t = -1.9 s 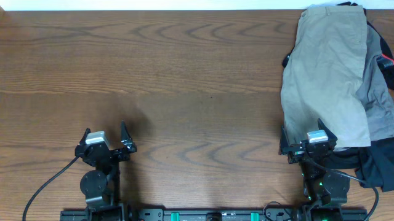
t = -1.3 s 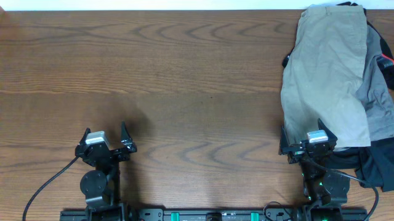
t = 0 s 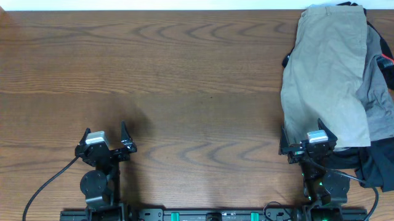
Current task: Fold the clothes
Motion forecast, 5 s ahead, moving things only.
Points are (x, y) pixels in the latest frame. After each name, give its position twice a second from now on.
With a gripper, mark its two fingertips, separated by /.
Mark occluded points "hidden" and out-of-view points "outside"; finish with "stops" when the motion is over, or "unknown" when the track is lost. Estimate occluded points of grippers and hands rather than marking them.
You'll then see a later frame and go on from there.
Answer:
robot's left gripper: (90, 131)/(122, 124) (90, 131)/(122, 124) (90, 131)/(122, 124) (90, 131)/(122, 124) (90, 123)/(122, 117) (92, 93)/(124, 88) (106, 70)/(136, 68) (117, 80)/(145, 77) (134, 77)/(161, 76) (145, 78)/(172, 80) (146, 76)/(171, 77)
robot's right gripper: (281, 126)/(316, 120) (281, 126)/(316, 120) (281, 126)/(316, 119) (285, 121)/(322, 115) (289, 118)/(328, 112) (293, 95)/(334, 87) (287, 50)/(323, 42) (291, 47)/(319, 46) (331, 56)/(354, 63) (349, 73)/(366, 84) (350, 80)/(350, 80)

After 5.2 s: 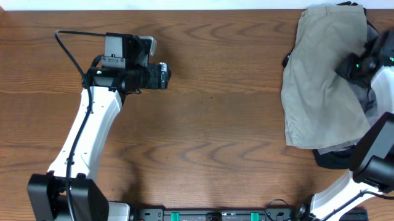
khaki shorts: (324, 80) (279, 77) (225, 88) (223, 92) (223, 92) (223, 92) (223, 92) (223, 92) (222, 93) (219, 94) (216, 95)
robot's left gripper: (147, 71)/(169, 72) (124, 61)/(148, 62) (99, 67)/(124, 65) (107, 51)/(137, 50) (175, 21)/(202, 29) (225, 42)/(248, 57) (239, 47)/(261, 62) (235, 49)/(256, 61) (232, 51)/(250, 61) (239, 56)/(245, 60) (235, 58)/(235, 58)
robot's right gripper: (341, 67)/(341, 67) (241, 46)/(241, 46) (188, 85)/(189, 85) (214, 58)/(242, 52) (262, 42)/(292, 45) (312, 45)/(340, 58) (309, 53)/(336, 66) (308, 56)/(333, 68) (300, 55)/(326, 66) (300, 56)/(325, 68) (298, 46)/(321, 56)

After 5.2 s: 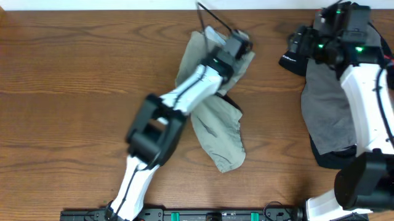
khaki shorts: (215, 95) (212, 95) (212, 95) (211, 97) (204, 96) (199, 54) (196, 59) (194, 80) (195, 78) (191, 72) (198, 72)
robot's left gripper: (224, 51)/(224, 51) (204, 28)/(205, 28) (204, 31)/(204, 31) (202, 34)/(203, 35) (177, 32)/(178, 32) (109, 8)/(110, 8) (56, 28)/(57, 28) (47, 44)/(49, 45) (77, 19)/(78, 19) outside (133, 9)/(134, 9)
robot's right gripper: (285, 36)/(308, 43) (253, 43)/(270, 48) (242, 57)/(256, 61) (239, 61)/(241, 62) (239, 58)/(239, 58) outside (323, 9)/(323, 9) (355, 38)/(355, 38) (331, 10)/(331, 10) outside (261, 6)/(261, 6)

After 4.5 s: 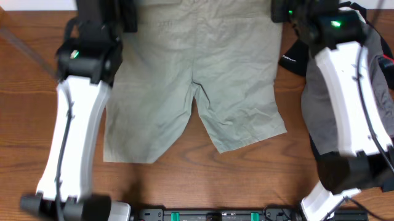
khaki shorts: (191, 72) (198, 72) (199, 77) (199, 77) (199, 77) (199, 77) (199, 77) (166, 86) (149, 93) stops
robot's left gripper: outside (133, 9)/(134, 9) (124, 14)/(153, 16) (126, 41)/(155, 42) (139, 89)/(166, 85) (157, 110)/(157, 110) (156, 105)/(157, 104) (106, 87)/(107, 86) (88, 93)/(110, 79) (98, 74)/(126, 62) (134, 92)/(158, 87)
robot's right gripper: outside (261, 6)/(261, 6) (244, 15)/(271, 13) (242, 48)/(269, 47) (236, 70)/(258, 70) (227, 75)/(243, 73) (228, 74)/(244, 73) (229, 72)/(246, 71) (223, 43)/(241, 41) (220, 50)/(234, 50) (224, 46)/(229, 46)

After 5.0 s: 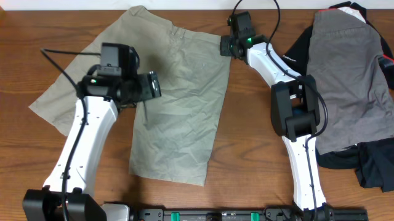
khaki shorts: (149, 93) (160, 94) (174, 96) (196, 101) (203, 105) (203, 105) (203, 105) (203, 105) (203, 105) (215, 96) (218, 93)
robot's left gripper: (134, 92)/(158, 87) (163, 116)/(168, 116) (180, 133)/(193, 136) (180, 128)/(196, 133) (150, 108)/(167, 107) (142, 106)/(159, 102) (132, 107)/(148, 100) (132, 106)/(148, 99) (132, 106)/(148, 99) (132, 105)/(148, 98) (134, 110)/(151, 103)
robot's right gripper: (224, 46)/(229, 46) (236, 47)/(236, 47) (261, 44)/(261, 44) (284, 67)/(284, 67) (284, 80)/(293, 82) (255, 43)/(282, 41) (233, 52)/(255, 44) (234, 47)/(251, 41) (238, 47)/(255, 41) (264, 45)/(282, 45) (267, 46)/(293, 51)

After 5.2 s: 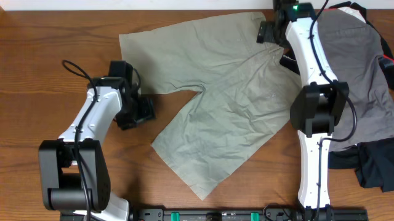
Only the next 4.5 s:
khaki shorts: (219, 92) (219, 92) (219, 92) (217, 90) (190, 80) stops
robot's left gripper: (138, 125)/(155, 120) (146, 144)/(161, 140) (156, 143)/(161, 141) (152, 136)/(153, 135) (116, 98)/(117, 97) (107, 112)/(127, 97) (100, 127)/(127, 112) (113, 138)/(140, 126) (118, 149)/(144, 136) (118, 148)/(140, 137)
robot's right gripper: (265, 37)/(292, 42) (267, 29)/(296, 34) (266, 29)/(296, 34) (266, 31)/(295, 36) (262, 39)/(291, 44) (260, 59)/(289, 62) (248, 55)/(281, 56) (264, 78)/(296, 81) (251, 106)/(276, 109) (254, 104)/(279, 109)

